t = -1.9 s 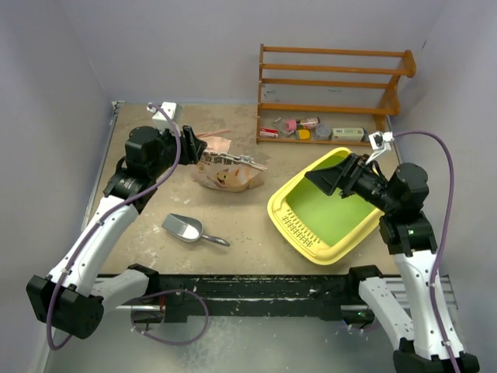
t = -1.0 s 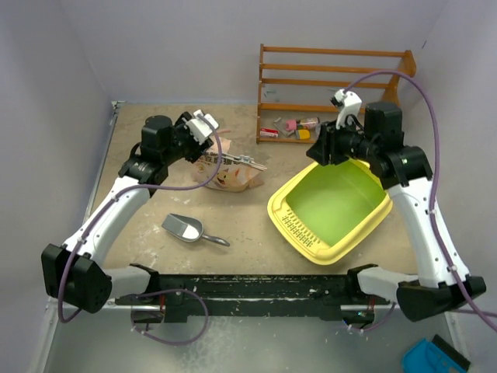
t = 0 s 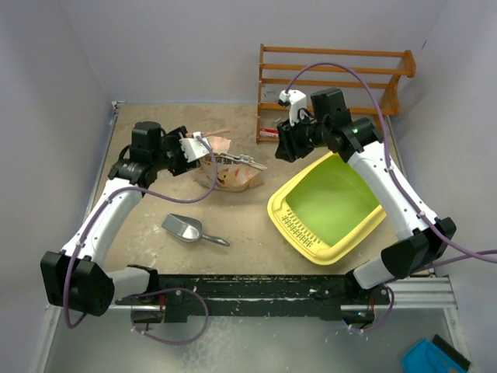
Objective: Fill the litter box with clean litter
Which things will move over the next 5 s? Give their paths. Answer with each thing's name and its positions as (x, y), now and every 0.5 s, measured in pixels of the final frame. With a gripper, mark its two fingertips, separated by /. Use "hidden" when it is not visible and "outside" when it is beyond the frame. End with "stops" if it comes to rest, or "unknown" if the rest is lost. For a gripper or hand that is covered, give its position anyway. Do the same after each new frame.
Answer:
long metal bag clip: (242, 160) (242, 160) (242, 157) (240, 156) (240, 156) (241, 156) (245, 151) (249, 146) (244, 183) (235, 221) (231, 241)
robot's left gripper: (184, 140)/(192, 159) (194, 146)/(197, 157) (199, 150)/(199, 150) (202, 150)/(202, 150) (202, 150)/(202, 150) (203, 150)/(203, 150) (204, 151)/(204, 151) (204, 142)/(208, 149) (190, 127)/(198, 132) (152, 120)/(165, 121) (146, 118)/(162, 119)
robot's right gripper: (276, 155)/(285, 148) (271, 160)/(279, 154) (257, 162)/(265, 153) (249, 162)/(256, 151) (246, 159)/(250, 150) (244, 161)/(250, 151) (246, 157)/(247, 157) (251, 149)/(252, 149) (255, 164)/(256, 164) (244, 211)/(244, 210) (227, 245)/(227, 244)

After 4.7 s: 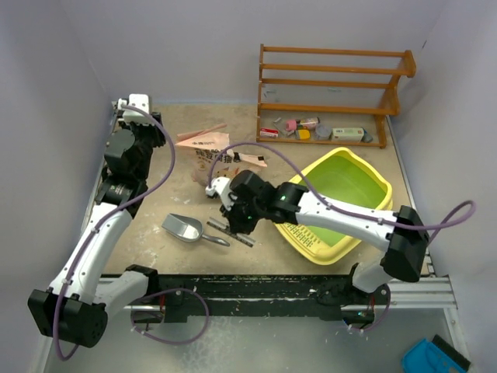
long metal bag clip: (232, 232) (230, 246) (227, 260) (228, 261) (229, 257) stops
robot's left gripper: (143, 115)/(159, 116) (146, 118)/(162, 119) (147, 119)/(164, 120) (151, 120)/(168, 121) (154, 121)/(172, 123) (156, 117)/(177, 119) (185, 119)/(193, 122) (194, 129)/(198, 131) (201, 138)/(201, 138) (204, 140)/(204, 140) (204, 141)/(204, 141)
robot's right gripper: (232, 229)/(232, 228) (228, 252)/(228, 252) (227, 262)/(228, 261) (228, 255)/(232, 247) (232, 239)/(239, 229) (271, 192)/(281, 184) (280, 194)/(291, 185) (280, 196)/(290, 187) (277, 189)/(289, 181) (264, 171)/(274, 164) (263, 148)/(272, 144)

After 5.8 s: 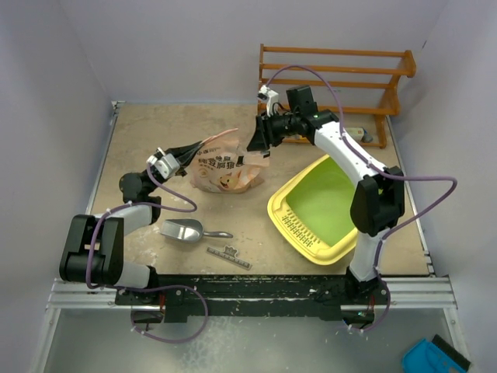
peach cat litter bag: (225, 163) (225, 163) (226, 163) (226, 163) (226, 163) (227, 163) (227, 163) (228, 164) (235, 163) stops
robot's left gripper: (203, 142)/(203, 142) (203, 142)/(203, 142) (203, 142)/(203, 142) (204, 143)/(204, 143) (204, 143)/(204, 143) (204, 143)/(204, 143) (205, 144)/(205, 144) (207, 145)/(207, 145) (211, 143)/(211, 143) (214, 126)/(214, 126) (201, 121)/(211, 133)
robot's right gripper: (247, 149)/(252, 146) (241, 155)/(246, 151) (239, 163)/(245, 157) (241, 162)/(246, 156) (242, 157)/(248, 152) (241, 153)/(247, 147) (239, 154)/(245, 148) (246, 151)/(246, 151) (258, 146)/(258, 146) (259, 147)/(259, 147) (261, 144)/(268, 141)

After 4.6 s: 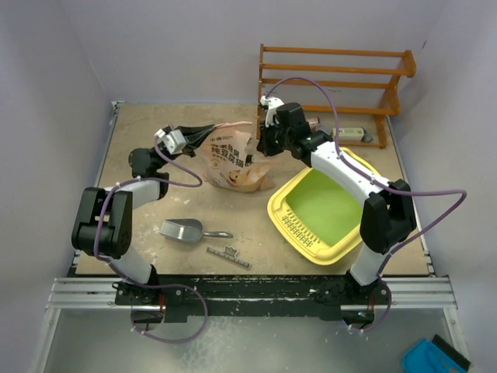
robot's left gripper: (214, 125)/(214, 125) (196, 120)/(207, 133) (192, 131)/(201, 140) (196, 139)/(205, 150) (196, 140)/(205, 152) (203, 138)/(206, 142) (207, 140)/(207, 140) (206, 142)/(206, 142) (207, 143)/(207, 143) (208, 143)/(208, 143) (203, 135)/(207, 140)
robot's right gripper: (259, 147)/(259, 147) (261, 143)/(269, 139) (264, 146)/(271, 142) (264, 148)/(271, 144) (253, 153)/(260, 148) (252, 150)/(257, 147) (249, 152)/(253, 150) (265, 156)/(269, 154) (259, 155)/(263, 154) (252, 175)/(255, 173) (258, 164)/(264, 159)

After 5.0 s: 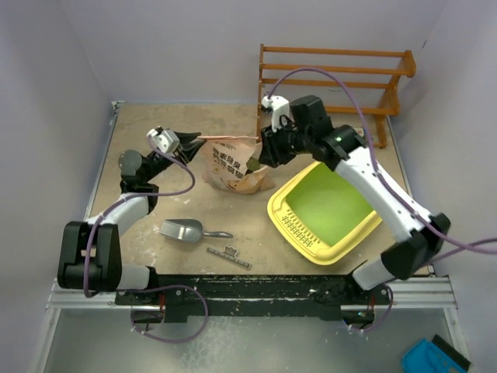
metal scoop: (189, 231) (189, 231) (189, 231) (189, 231) (190, 230) (201, 219) (243, 196) (277, 210) (277, 212) (272, 214) (271, 212)
robot's left gripper: (201, 133)/(205, 138) (172, 121)/(188, 130) (158, 139)/(179, 143) (160, 144)/(181, 146) (160, 144)/(180, 146) (163, 143)/(183, 147) (196, 142)/(206, 150) (221, 177)/(225, 182) (236, 193)/(240, 196) (244, 198)/(247, 200) (250, 202)/(252, 203)
robot's right gripper: (259, 160)/(266, 155) (241, 202)/(249, 191) (228, 225)/(235, 214) (222, 232)/(228, 222) (219, 241)/(224, 232) (227, 232)/(228, 230) (274, 215)/(276, 212) (300, 219)/(303, 216) (301, 222)/(304, 219) (299, 222)/(301, 218) (297, 219)/(300, 215)

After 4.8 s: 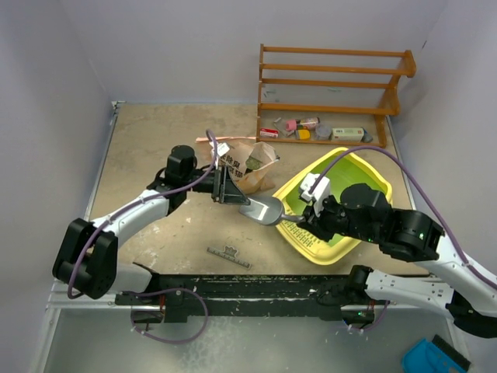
metal scoop: (271, 212) (272, 212) (268, 214) (260, 211) (253, 206) (248, 204) (244, 202) (243, 200) (242, 200) (250, 202) (277, 183)
robot's left gripper: (247, 200)/(250, 202) (252, 202)/(252, 202) (247, 205)/(247, 205) (238, 202)/(238, 202) (228, 198)/(228, 198) (223, 194)/(223, 194) (219, 190)/(219, 190) (219, 191)/(219, 191) (219, 190)/(219, 190) (225, 192)/(226, 192) (216, 149)/(226, 156)
robot's right gripper: (298, 221)/(300, 217) (301, 221)/(303, 217) (302, 226)/(309, 217) (296, 217)/(314, 206) (280, 206)/(295, 199) (272, 206)/(286, 200) (265, 203)/(278, 199) (263, 200)/(272, 197) (260, 200)/(265, 199) (265, 203)/(269, 202) (291, 186)/(298, 185)

